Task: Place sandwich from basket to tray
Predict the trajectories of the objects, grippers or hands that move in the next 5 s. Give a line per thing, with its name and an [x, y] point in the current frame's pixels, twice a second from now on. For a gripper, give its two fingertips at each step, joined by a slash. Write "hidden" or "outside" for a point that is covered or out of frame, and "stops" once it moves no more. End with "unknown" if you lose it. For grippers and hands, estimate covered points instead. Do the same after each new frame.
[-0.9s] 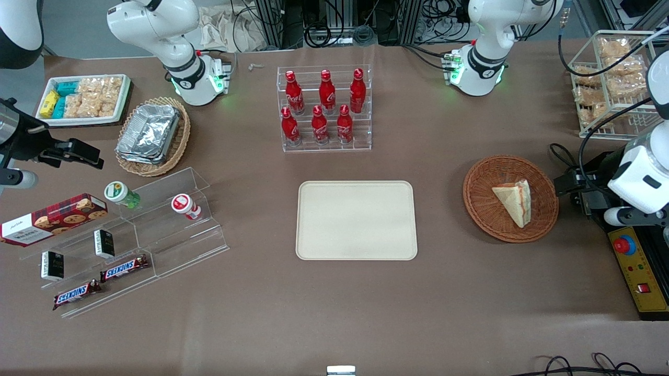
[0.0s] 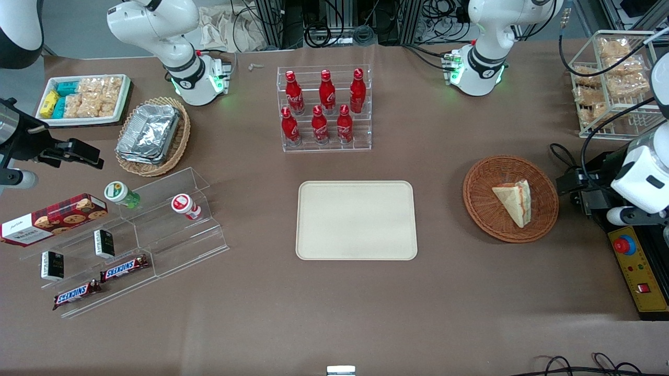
triangular wrapped sandwich: [514, 202] [514, 202] [514, 202] [514, 202] [514, 202] [514, 202] [516, 201] [526, 198] [537, 196] [548, 194] [491, 198]
gripper: [560, 192]/[603, 190] [564, 181]/[608, 179] [555, 187]/[597, 184] [526, 182]/[561, 175] [515, 185]/[545, 177] [509, 193]/[536, 184] [502, 197]/[528, 188] [509, 198]/[519, 194] [531, 188]/[538, 186] [551, 184]/[557, 183] [490, 185]/[496, 185]

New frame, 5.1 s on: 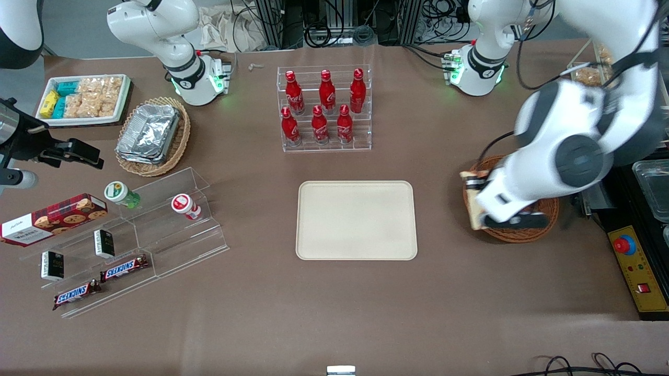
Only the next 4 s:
triangular wrapped sandwich: [481, 198] [424, 212] [407, 219] [401, 220] hidden [401, 220] stops
gripper: [477, 188]/[484, 188] [423, 208]/[429, 208] [402, 214]/[407, 213] [398, 212]/[408, 211] [396, 214]/[425, 210] [461, 210]/[495, 201] [535, 200]/[575, 195] [562, 191]/[604, 189] [561, 187]/[604, 186]

